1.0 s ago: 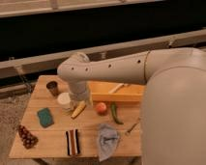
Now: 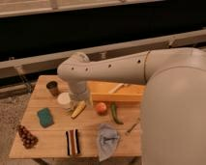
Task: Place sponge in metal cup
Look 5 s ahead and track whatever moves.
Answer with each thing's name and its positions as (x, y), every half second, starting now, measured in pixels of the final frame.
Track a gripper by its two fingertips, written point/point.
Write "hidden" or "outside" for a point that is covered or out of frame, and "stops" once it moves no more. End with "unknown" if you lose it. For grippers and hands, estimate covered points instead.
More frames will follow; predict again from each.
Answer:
robot's right gripper: (72, 108)/(92, 106) (72, 108)/(92, 106) (72, 108)/(92, 106) (67, 110)/(87, 107) (48, 110)/(67, 104) (33, 116)/(52, 107) (29, 120)/(47, 109) (30, 120)/(47, 108) (34, 119)/(49, 108) (37, 117)/(47, 110) (42, 112)/(43, 111)

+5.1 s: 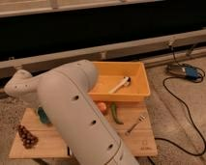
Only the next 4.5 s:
green sponge: (44, 115) (42, 102) (42, 87) (45, 83) (48, 80) (49, 78) (49, 77) (49, 77) (50, 77) (51, 77)
robot's right gripper: (41, 110)/(43, 109) (41, 97)/(42, 96) (40, 84)/(42, 83) (45, 79)/(46, 78) (47, 76)/(49, 75) (48, 73)/(49, 72) (48, 72)/(50, 72) (48, 72)/(50, 72) (45, 73)/(53, 71) (41, 75)/(61, 71)

